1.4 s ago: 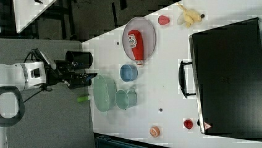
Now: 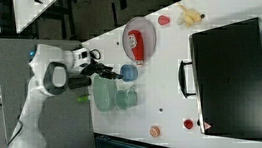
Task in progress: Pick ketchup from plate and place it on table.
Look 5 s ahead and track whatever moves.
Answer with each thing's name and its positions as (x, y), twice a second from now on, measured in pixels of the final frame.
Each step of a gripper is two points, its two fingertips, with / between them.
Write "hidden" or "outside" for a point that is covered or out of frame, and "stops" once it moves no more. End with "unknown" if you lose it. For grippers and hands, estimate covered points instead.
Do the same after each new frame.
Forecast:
red ketchup bottle: (136, 46) (136, 46) (136, 46) (136, 45) (136, 43) (135, 40) (128, 41) (120, 42) (123, 50) (138, 66) (154, 81)
black robot gripper: (123, 77)/(113, 69) (131, 63)/(126, 61) (140, 56)/(136, 55) (147, 51)/(143, 50) (145, 48)/(142, 47) (144, 45)/(142, 44) (135, 48)/(131, 47) (125, 51)/(119, 50) (126, 60)/(120, 58) (142, 74)/(137, 72) (157, 88)/(153, 86)

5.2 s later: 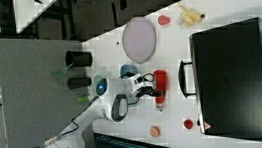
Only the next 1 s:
black robot gripper: (163, 94)/(160, 92) (138, 84)/(129, 77) (122, 79)/(111, 68)

